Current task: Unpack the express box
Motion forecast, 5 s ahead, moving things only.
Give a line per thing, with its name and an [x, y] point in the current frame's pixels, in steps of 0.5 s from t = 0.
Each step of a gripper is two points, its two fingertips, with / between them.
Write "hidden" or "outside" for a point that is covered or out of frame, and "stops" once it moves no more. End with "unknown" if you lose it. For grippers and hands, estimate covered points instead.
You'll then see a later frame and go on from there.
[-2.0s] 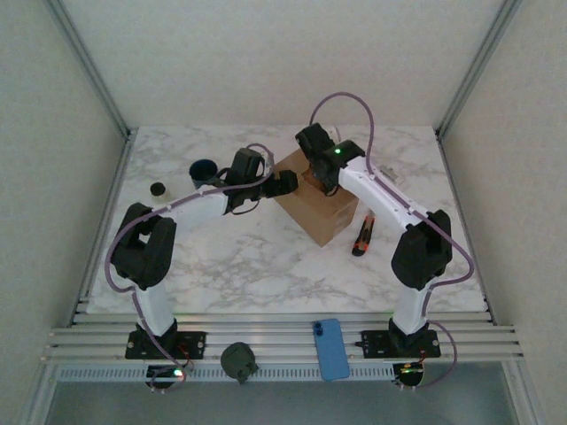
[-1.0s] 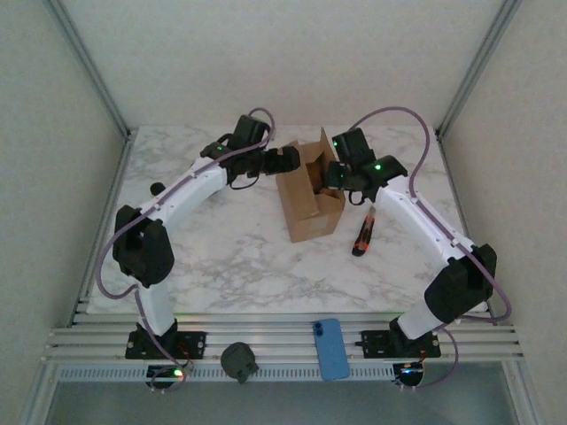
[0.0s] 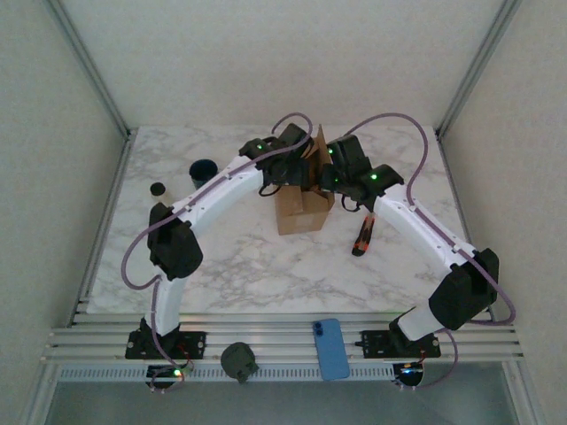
brown cardboard box: [304, 186] [302, 186] [288, 175] [285, 171] [280, 171] [282, 182] [283, 190] [281, 194] [282, 198] [283, 204] [282, 203]
brown teddy bear: [304, 186] [300, 184] [288, 181] [287, 176] [283, 175] [285, 185] [286, 192] [284, 194] [284, 197] stops
robot's left gripper: [274, 176]/[300, 176] [269, 173]/[275, 173] [252, 185]/[266, 183] [230, 153]/[262, 151] [240, 136]/[276, 149] [247, 147]/[279, 166] [243, 155]/[274, 175] [246, 168]/[272, 185] [251, 171]/[265, 180] [252, 174]/[252, 174] [239, 170]/[256, 179]
robot's right gripper: [332, 177]/[332, 177] [333, 177]/[333, 177] [323, 173]/[323, 173] [321, 170]/[321, 170] [313, 158]/[313, 158] [310, 158]/[310, 158] [309, 165]/[309, 165] [308, 168]/[308, 168] [307, 171]/[307, 171] [308, 177]/[308, 177] [307, 177]/[307, 177]

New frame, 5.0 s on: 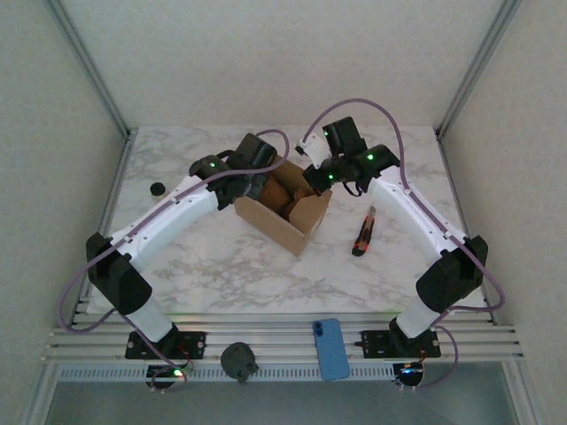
brown cardboard box: [282, 203] [282, 200] [282, 190] [282, 190] [281, 188] [283, 187] [284, 186] [283, 183] [284, 180] [293, 178] [295, 176]
brown teddy bear: [283, 201] [283, 199] [283, 192] [283, 192] [284, 190] [285, 189] [286, 188] [284, 183] [285, 172] [293, 162] [306, 150]
robot's left gripper: [239, 170]/[255, 179] [244, 173]/[244, 173] [250, 167]/[250, 167] [252, 167]/[252, 167] [251, 167]/[251, 167] [253, 168]/[253, 168] [252, 168]/[252, 168] [249, 167]/[249, 167] [238, 160]/[238, 160] [241, 161]/[241, 161] [241, 164]/[241, 164]
robot's right gripper: [307, 177]/[307, 177] [308, 176]/[308, 176] [311, 174]/[317, 171] [277, 192]/[286, 188] [268, 178]/[282, 180] [263, 174]/[276, 181] [266, 174]/[270, 176] [272, 175]/[272, 175] [299, 166]/[299, 166] [307, 147]/[307, 147] [348, 133]/[348, 133]

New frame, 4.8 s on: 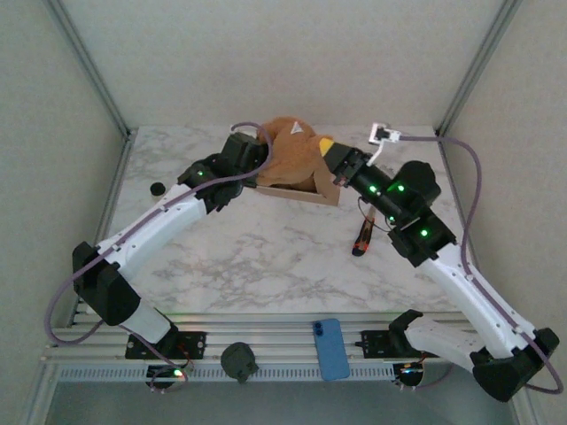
brown cardboard box: [297, 174] [291, 180] [286, 187] [280, 194] [281, 197] [285, 192] stops
brown teddy bear: [297, 157] [320, 139] [343, 121] [367, 103] [361, 137] [327, 149] [336, 156] [343, 161] stops
robot's left gripper: [242, 161]/[242, 161] [238, 166]/[238, 166] [240, 171]/[240, 171] [235, 186]/[235, 186] [236, 189]/[236, 189] [242, 183]/[242, 183] [241, 183]/[241, 183] [244, 181]/[244, 181] [237, 173]/[254, 176] [230, 140]/[266, 144] [148, 169]/[188, 162]
robot's right gripper: [323, 142]/[323, 142] [355, 122]/[355, 122] [377, 93]/[377, 93] [379, 80]/[379, 80] [361, 93]/[361, 93] [347, 117]/[347, 117] [344, 121]/[344, 121] [331, 136]/[334, 136] [326, 131]/[346, 136] [357, 112]/[390, 120] [383, 196]/[418, 200]

